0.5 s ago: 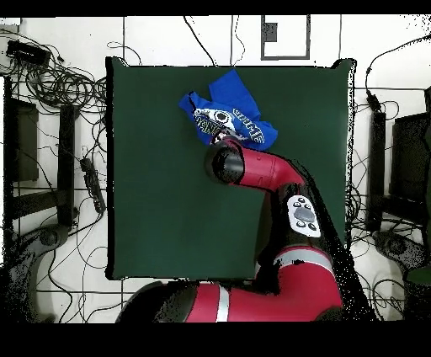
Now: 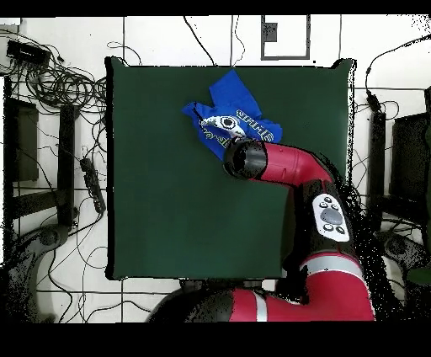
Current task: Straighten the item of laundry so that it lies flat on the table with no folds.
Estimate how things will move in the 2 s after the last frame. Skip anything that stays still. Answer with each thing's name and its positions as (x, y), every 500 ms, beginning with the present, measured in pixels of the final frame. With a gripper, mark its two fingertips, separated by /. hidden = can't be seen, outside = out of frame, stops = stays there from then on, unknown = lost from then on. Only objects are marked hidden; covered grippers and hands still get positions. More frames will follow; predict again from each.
blue printed T-shirt: (232, 118) (234, 121) (223, 117) (214, 117) (213, 117)
gripper: (246, 150)/(246, 150) (254, 148)/(254, 148) (226, 140)/(226, 140) (198, 138)/(198, 138) (200, 138)/(200, 138)

